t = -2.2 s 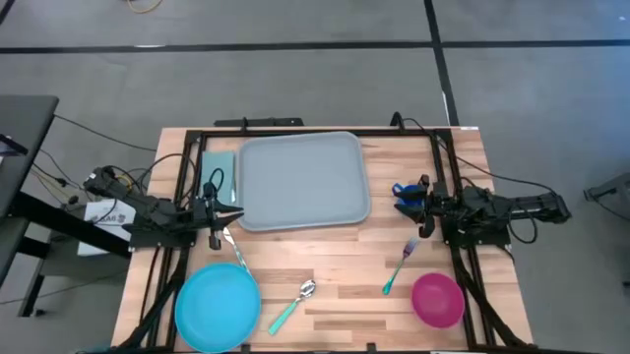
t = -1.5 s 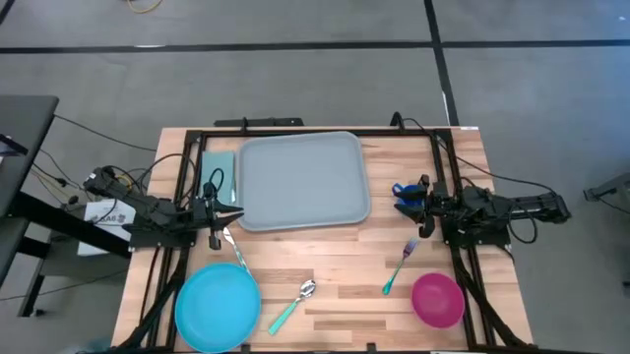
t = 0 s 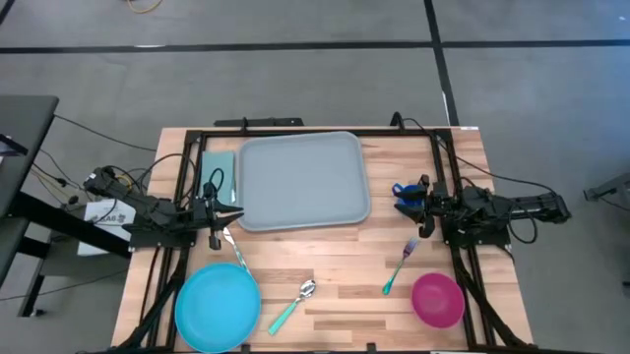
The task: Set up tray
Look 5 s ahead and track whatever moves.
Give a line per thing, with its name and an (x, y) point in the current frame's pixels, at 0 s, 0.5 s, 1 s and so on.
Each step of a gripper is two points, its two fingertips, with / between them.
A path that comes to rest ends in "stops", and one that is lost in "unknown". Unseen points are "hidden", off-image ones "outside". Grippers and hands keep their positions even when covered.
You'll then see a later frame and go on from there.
robot's left gripper: (244, 210)/(244, 214) (244, 210)/(244, 214) (244, 210)/(244, 214) (244, 210)/(244, 214) (243, 209)/(243, 212) (237, 202)/(237, 206) (236, 195)/(238, 202) (232, 184)/(235, 191) (228, 180)/(231, 187) (228, 180)/(231, 187) (223, 176)/(226, 182)
robot's right gripper: (394, 205)/(394, 195) (394, 205)/(394, 195) (394, 205)/(394, 195) (394, 205)/(394, 195) (394, 205)/(394, 195) (394, 205)/(394, 195) (395, 203)/(395, 192) (403, 180)/(406, 171) (413, 168)/(414, 159) (392, 189)/(397, 180) (400, 207)/(408, 200)

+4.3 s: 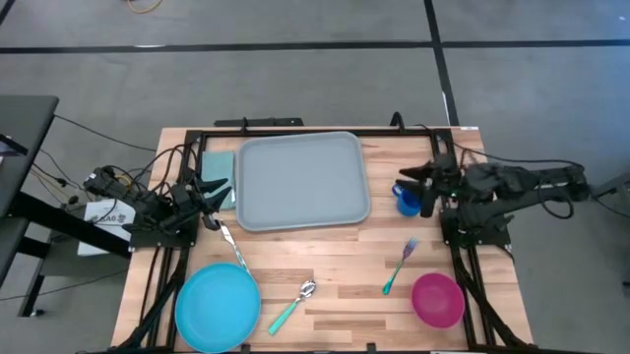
blue mug: (411, 200) (411, 200) (411, 200) (411, 200) (412, 200) (414, 198) (401, 180) (369, 146) (349, 146) (344, 142) (344, 141)
robot's right gripper: (395, 182)/(398, 173) (400, 202)/(408, 195) (407, 211)/(415, 204) (404, 206)/(413, 200) (400, 205)/(409, 199) (403, 205)/(409, 201) (392, 201)/(392, 201) (352, 154)/(353, 154) (337, 156)/(338, 156) (336, 148)/(338, 147) (334, 141)/(338, 139)

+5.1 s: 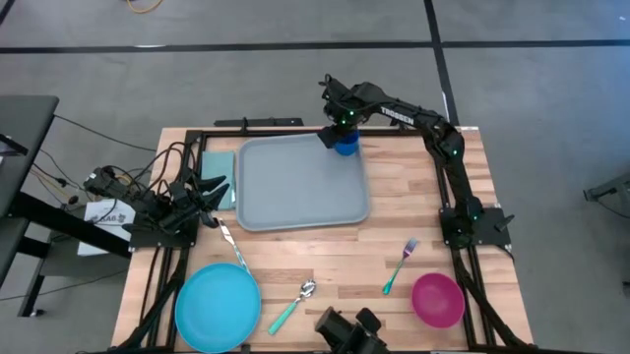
turquoise plate: (218, 308) (218, 308) (218, 308) (218, 308) (218, 308) (218, 308) (218, 308) (218, 307) (219, 306) (219, 308) (257, 261)
robot's left gripper: (226, 177)/(229, 184) (227, 178)/(230, 185) (224, 186)/(224, 194) (231, 181)/(233, 190) (226, 205)/(226, 214) (228, 238)/(227, 246) (231, 257)/(230, 264) (238, 261)/(236, 269) (237, 259)/(235, 267) (237, 267)/(237, 268) (264, 252)/(264, 252)
robot's right gripper: (334, 140)/(338, 138) (338, 156)/(342, 153) (328, 196)/(331, 191) (336, 202)/(338, 196) (343, 237)/(343, 230) (345, 254)/(345, 248) (339, 255)/(339, 249) stops

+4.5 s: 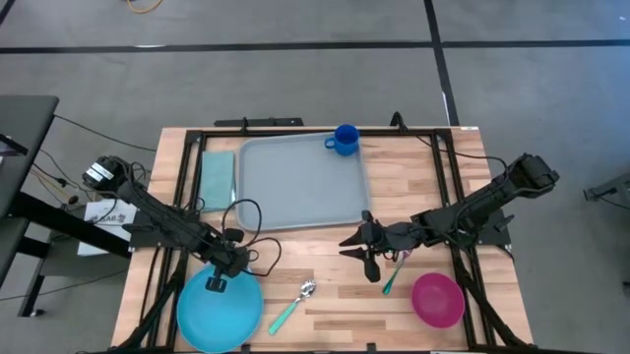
turquoise plate: (219, 308) (257, 261) (294, 214) (309, 197) (317, 182) (320, 183) stops
spoon with teal handle: (292, 307) (298, 305) (304, 303) stops
robot's left gripper: (237, 267)/(237, 268) (264, 252)/(264, 252) (281, 181)/(281, 181) (289, 168)/(289, 168) (293, 156)/(293, 156) (299, 158)/(299, 158) (298, 152)/(301, 156) (303, 172)/(305, 175) (316, 186)/(316, 186) (313, 184)/(313, 184) (321, 173)/(321, 173)

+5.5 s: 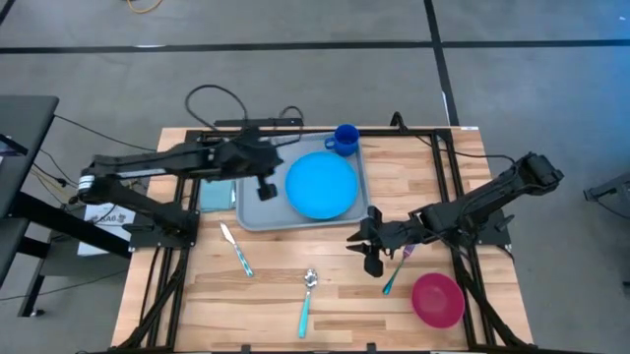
robot's left gripper: (282, 160)/(282, 160) (255, 163)/(255, 163) stops
robot's right gripper: (347, 248)/(347, 242) (357, 264)/(358, 258) (353, 254)/(355, 250) (348, 240)/(351, 237) (363, 238)/(367, 235) (395, 257)/(399, 253) (422, 276)/(428, 273) (432, 288)/(437, 284) (442, 282)/(451, 274) (444, 279)/(452, 268) (441, 281)/(447, 271)

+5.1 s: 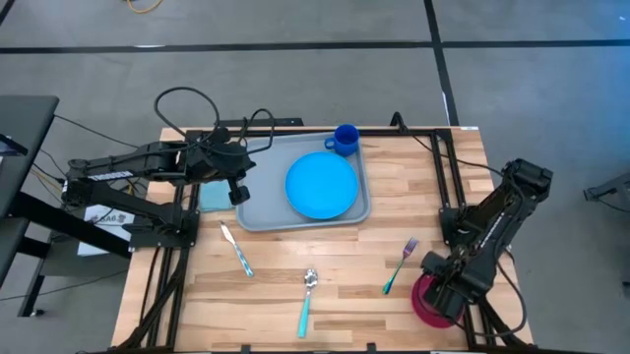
pink bowl: (437, 300) (421, 301) (380, 283) (351, 253) (337, 225) (323, 196) (318, 184) stops
robot's right gripper: (439, 283)/(446, 273) (432, 286)/(434, 283) (389, 273)/(389, 273) (358, 217)/(358, 216) (353, 185)/(353, 185) (334, 182)/(334, 182) (332, 178)/(335, 177) (334, 177)/(338, 175) (345, 178)/(350, 176) (359, 213)/(363, 208) (365, 236)/(367, 230)

